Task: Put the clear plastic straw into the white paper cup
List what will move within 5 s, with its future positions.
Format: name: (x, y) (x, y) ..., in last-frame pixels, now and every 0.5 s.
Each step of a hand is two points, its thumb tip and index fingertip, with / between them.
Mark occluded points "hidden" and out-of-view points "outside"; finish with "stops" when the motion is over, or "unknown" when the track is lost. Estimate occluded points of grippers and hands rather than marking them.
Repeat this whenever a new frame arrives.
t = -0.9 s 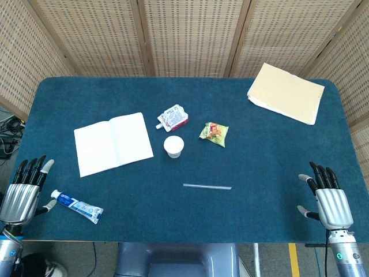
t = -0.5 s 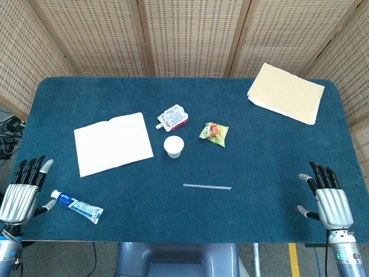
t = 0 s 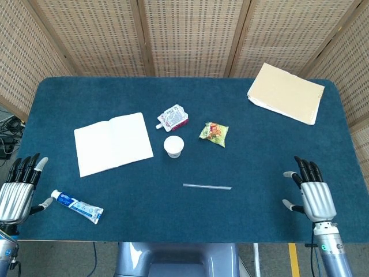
clear plastic straw: (208, 186) (208, 186) (208, 186) (208, 186) (208, 186) (208, 186) (208, 185) (208, 175) (200, 150) (190, 131) (180, 124)
left robot hand: (52, 199)/(47, 158) (49, 197)/(43, 156) (46, 196)/(38, 154) (47, 195)/(39, 154) (46, 194)/(37, 153) stops
right robot hand: (283, 200)/(284, 174) (238, 192)/(237, 174) (212, 188)/(212, 177) (205, 190)/(206, 180) (201, 190)/(202, 181) (202, 187)/(204, 181) (203, 185)/(204, 182) (203, 176)/(204, 172) (196, 151)/(198, 148) (187, 131)/(189, 128) (178, 123)/(180, 120)

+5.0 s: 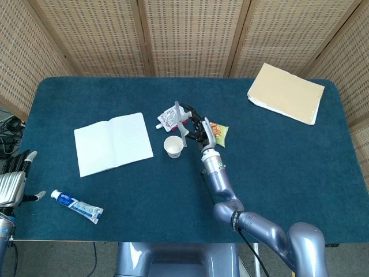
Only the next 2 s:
clear plastic straw: (181, 124) (172, 126) (169, 125) (168, 134) (165, 141)
right robot hand: (179, 123)/(180, 120) (170, 125)/(171, 122) (168, 124)/(169, 121) (166, 126)/(167, 120) (172, 126)/(173, 118)

